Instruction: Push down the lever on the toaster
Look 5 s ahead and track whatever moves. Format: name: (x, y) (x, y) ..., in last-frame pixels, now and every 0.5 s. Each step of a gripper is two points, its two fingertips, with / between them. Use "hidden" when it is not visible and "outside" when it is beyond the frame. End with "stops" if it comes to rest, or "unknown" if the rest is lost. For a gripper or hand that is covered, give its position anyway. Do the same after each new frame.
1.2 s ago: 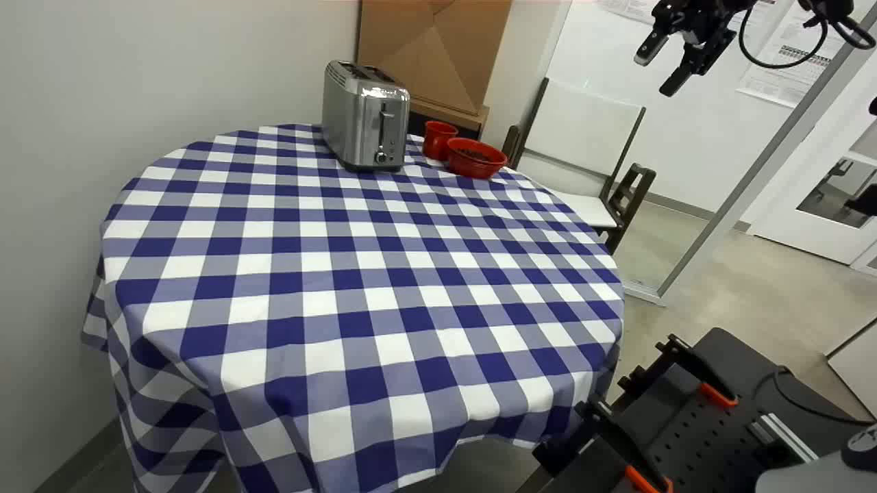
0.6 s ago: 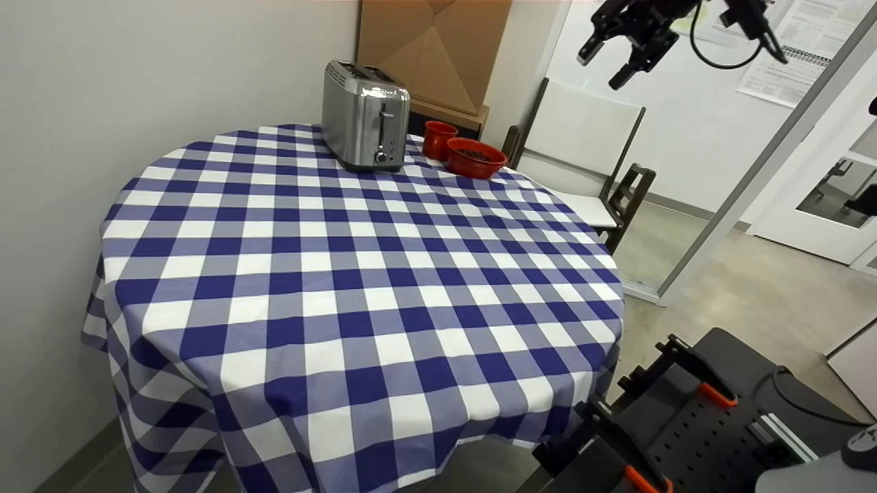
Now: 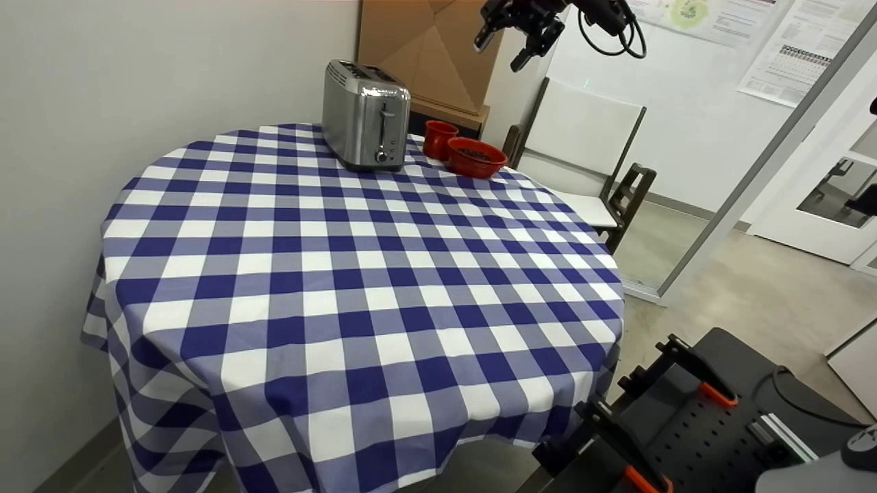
toaster lever: (388, 115) (388, 115) (388, 115) (388, 115) (388, 115) (388, 115) (388, 115) (388, 119) (386, 130) (384, 140) (384, 143)
gripper: (511, 69)/(477, 53) (477, 64)/(444, 54) (444, 56)/(428, 51) (418, 58)/(417, 58) (403, 71)/(403, 71) (398, 86)/(397, 86) (394, 101)/(394, 101) (393, 117)/(393, 116) (390, 124)/(389, 124) (386, 139)/(386, 139) (389, 140)/(387, 138)

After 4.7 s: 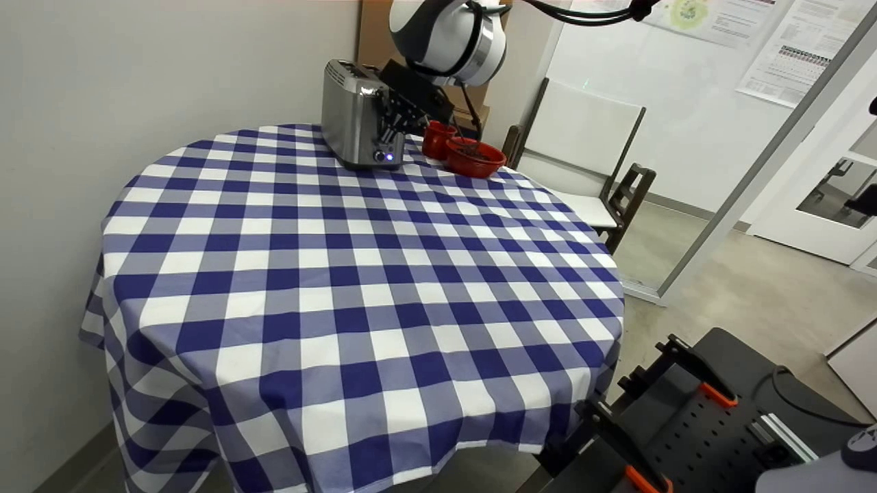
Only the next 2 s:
gripper: (386, 139)/(386, 139) (399, 145)/(387, 137) (422, 125)/(391, 106) (461, 81)/(425, 60) (502, 63)/(469, 41)

